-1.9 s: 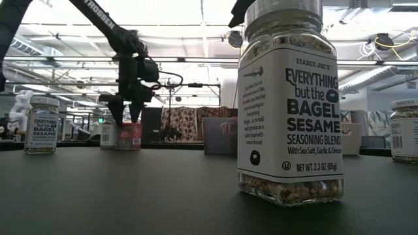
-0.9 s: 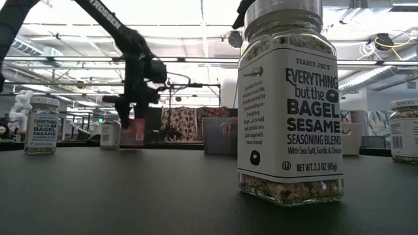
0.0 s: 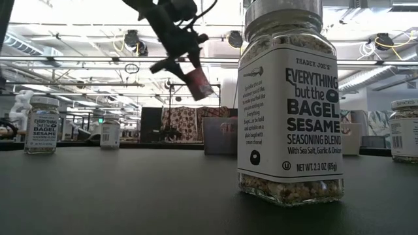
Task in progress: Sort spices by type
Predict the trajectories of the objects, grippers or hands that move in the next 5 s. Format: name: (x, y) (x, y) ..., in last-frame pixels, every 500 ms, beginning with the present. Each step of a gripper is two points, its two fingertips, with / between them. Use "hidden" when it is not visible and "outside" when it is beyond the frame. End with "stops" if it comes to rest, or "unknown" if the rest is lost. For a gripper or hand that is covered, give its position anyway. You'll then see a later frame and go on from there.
red spice tin: (198, 84) (212, 102) (210, 109) (213, 119) hidden hidden hidden hidden hidden hidden hidden
left gripper: (187, 82)/(199, 69) (202, 102)/(214, 89) (200, 109)/(213, 96) (202, 118)/(214, 105) (192, 100)/(204, 91) (179, 76)/(190, 70) (129, 40)/(141, 37) outside outside outside outside

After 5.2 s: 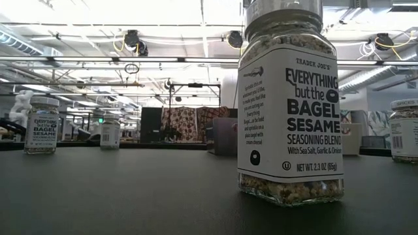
red spice tin: hidden hidden hidden hidden hidden (20, 13) (118, 34) (216, 60) (218, 83) (219, 99) (219, 108)
left gripper: outside outside outside outside outside outside outside (200, 58)/(208, 47) (201, 79)/(214, 67) (202, 94)/(217, 82) (202, 104)/(218, 92)

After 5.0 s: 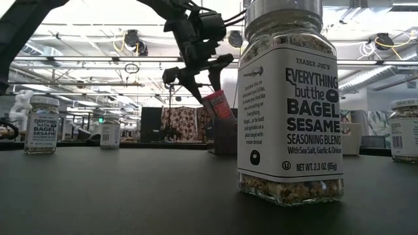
left gripper: (202, 104)/(218, 92) (202, 104)/(218, 92) (204, 103)/(219, 91) (208, 104)/(222, 92) (210, 103)/(223, 91) (211, 103)/(224, 91) stops
right gripper: outside outside outside outside outside outside outside outside (231, 76)/(251, 80) (227, 86)/(249, 89) (223, 97)/(246, 98)

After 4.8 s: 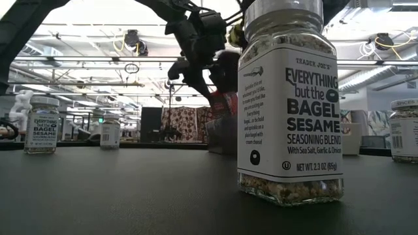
red spice tin: (225, 107) (225, 107) (226, 110) (226, 113) (227, 119) (228, 126) (230, 130) hidden hidden hidden hidden
left gripper: (213, 103)/(223, 91) (213, 103)/(223, 91) (212, 97)/(220, 88) (211, 90)/(216, 85) (202, 66)/(205, 63) (190, 37)/(192, 35) (184, 25)/(186, 24) (182, 27)/(185, 26) (178, 31)/(181, 29) stops
right gripper: (223, 97)/(246, 98) (224, 99)/(246, 99) (222, 100)/(244, 101) (220, 101)/(243, 102) (219, 104)/(243, 105) (219, 108)/(243, 107) (221, 112)/(244, 110) (229, 102)/(251, 101) (257, 102)/(273, 102) (260, 117)/(274, 117) (257, 127)/(270, 127)

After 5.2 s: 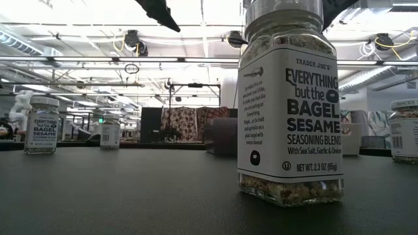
left gripper: (178, 32)/(181, 30) (177, 34)/(180, 32) (174, 33)/(172, 20) outside outside outside outside outside outside outside outside
right gripper: (255, 127)/(268, 127) (258, 117)/(271, 117) outside outside outside outside outside outside outside (242, 22)/(287, 3) (248, 20)/(306, 10)

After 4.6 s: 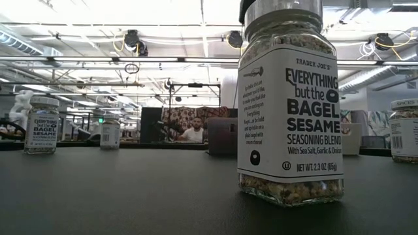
bagel seasoning glass jar: (289, 104) (289, 104) (287, 103) (292, 91) (326, 13) hidden hidden hidden hidden hidden hidden
right gripper: (242, 22)/(287, 3) (250, 19)/(310, 11) (255, 22)/(297, 27) (260, 14)/(289, 20) outside outside outside outside outside outside outside

